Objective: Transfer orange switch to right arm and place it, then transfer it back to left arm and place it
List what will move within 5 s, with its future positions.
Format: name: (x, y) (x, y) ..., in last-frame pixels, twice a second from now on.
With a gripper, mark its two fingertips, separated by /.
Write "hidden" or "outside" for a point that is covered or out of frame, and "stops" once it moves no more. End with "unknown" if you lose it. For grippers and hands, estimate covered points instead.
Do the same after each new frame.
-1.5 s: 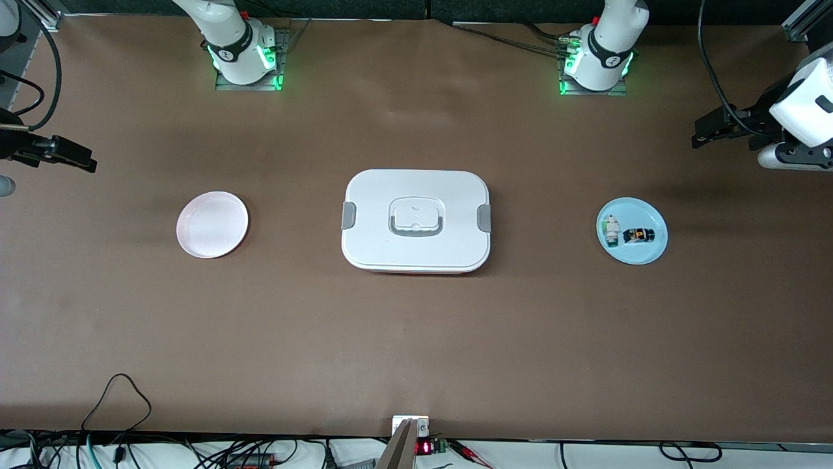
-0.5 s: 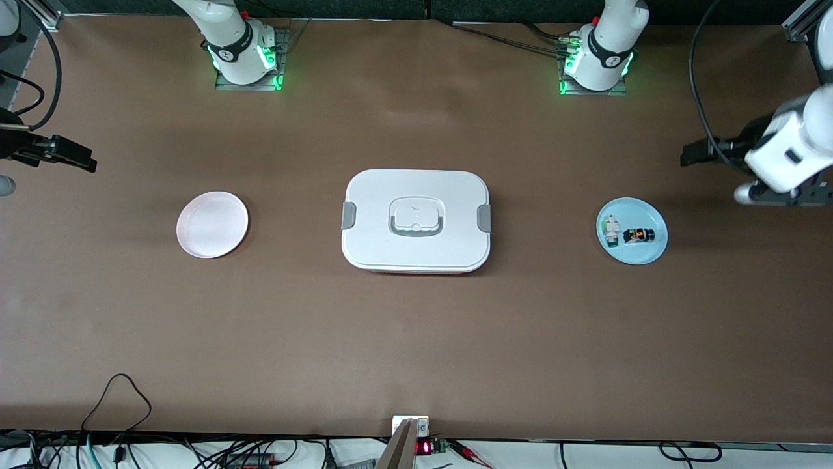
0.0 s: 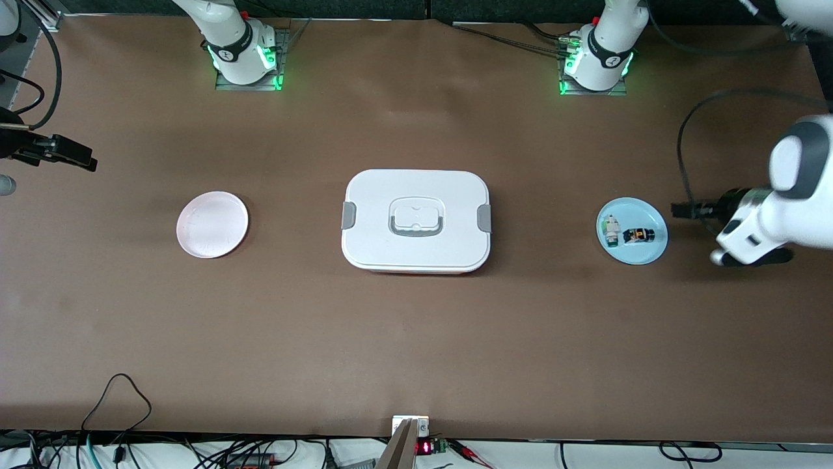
orange and black switch: (639, 236) (639, 236) (639, 236) (639, 236) (639, 236) (637, 235) (624, 222) (589, 175) (553, 129) (509, 106) (452, 118)
robot's left gripper: (673, 208)/(713, 205) (647, 222)/(684, 219) (637, 230)/(672, 227) (631, 235)/(665, 233) (625, 235)/(658, 233) (625, 233)/(651, 231) (619, 229)/(643, 227) (597, 191)/(623, 184) (549, 136)/(577, 124) (484, 117)/(509, 90) (405, 129)/(425, 95)
robot's right gripper: (41, 161)/(93, 166) (41, 161)/(93, 166) (41, 161)/(93, 166) (43, 162)/(94, 167) (48, 167)/(98, 172) (53, 170)/(102, 175) (69, 171)/(116, 175) (122, 172)/(156, 170) (182, 181)/(195, 175) (223, 193)/(218, 187) (273, 197)/(265, 184)

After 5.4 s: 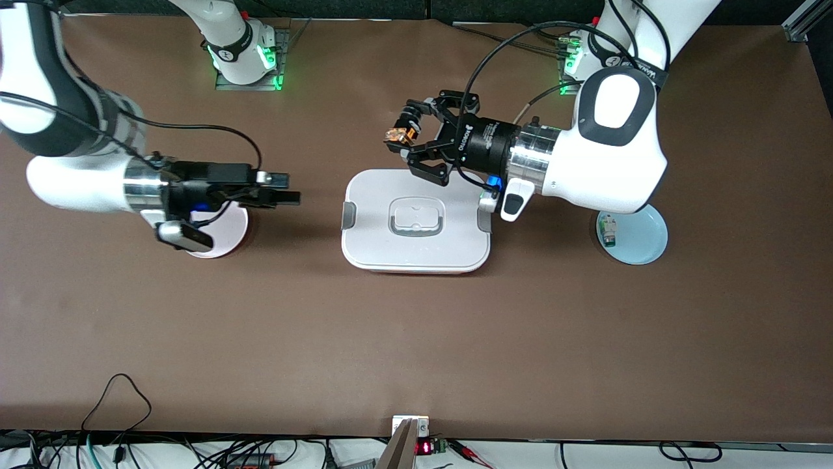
orange and black switch: (404, 128) (401, 130) (402, 131) (404, 132) (405, 133) (405, 133) (405, 133) (405, 133) (403, 134) (398, 139) (360, 174)
robot's right gripper: (299, 197)/(289, 181) (354, 178)/(339, 159) (365, 160)/(344, 137) (390, 141)/(366, 116) (393, 146)/(369, 121) (404, 153)/(383, 128) (412, 148)/(393, 122) (413, 142)/(405, 129) (413, 142)/(405, 129) (408, 147)/(401, 134) (366, 181)/(363, 169)

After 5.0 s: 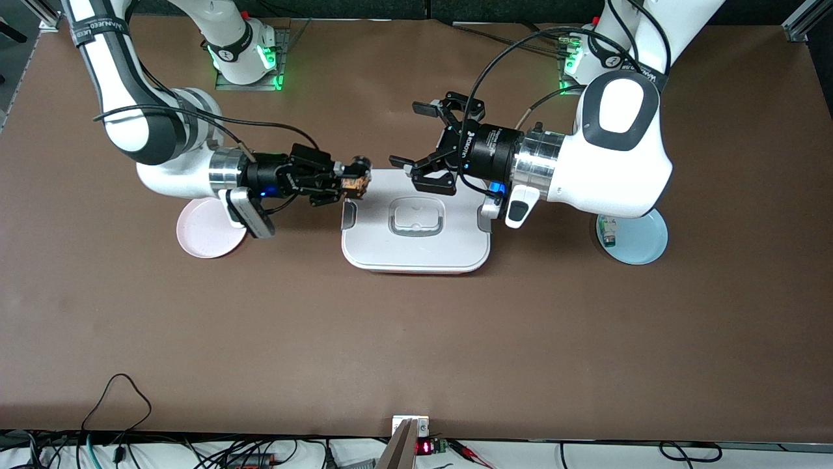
orange and black switch: (357, 177) (327, 200) (285, 216) (246, 221) (219, 223) stops
robot's left gripper: (391, 157)/(413, 109) (410, 136)/(442, 106) (468, 128)/(512, 125) (565, 148)/(614, 154) (647, 161)/(695, 170) (663, 153)/(713, 157) (651, 143)/(700, 145) (649, 141)/(699, 142) (646, 141)/(695, 142) (662, 155)/(713, 153) (679, 161)/(731, 158)
robot's right gripper: (364, 184)/(360, 172) (329, 209)/(332, 198) (284, 223)/(291, 214) (240, 229)/(251, 222) (206, 233)/(214, 222) (203, 237)/(208, 225) (202, 234)/(206, 222) (203, 233)/(206, 221) (210, 232)/(213, 220) (211, 233)/(217, 215) (191, 243)/(206, 212)

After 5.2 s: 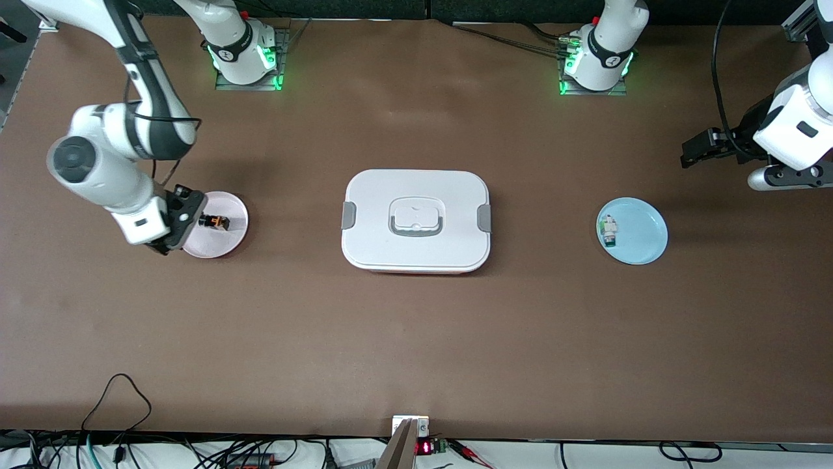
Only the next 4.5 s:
robot's left gripper: (684, 163)/(735, 160) (702, 166)/(752, 160) (709, 168)/(759, 163) (706, 174)/(757, 170) (698, 177)/(750, 176) stops
robot's right gripper: (178, 247)/(197, 214) (155, 243)/(189, 216) (143, 212)/(187, 205) (55, 178)/(107, 182) (42, 172)/(91, 180) (47, 164)/(96, 172) (54, 153)/(102, 160) (42, 156)/(91, 164) (41, 159)/(90, 167) (35, 162)/(84, 170)

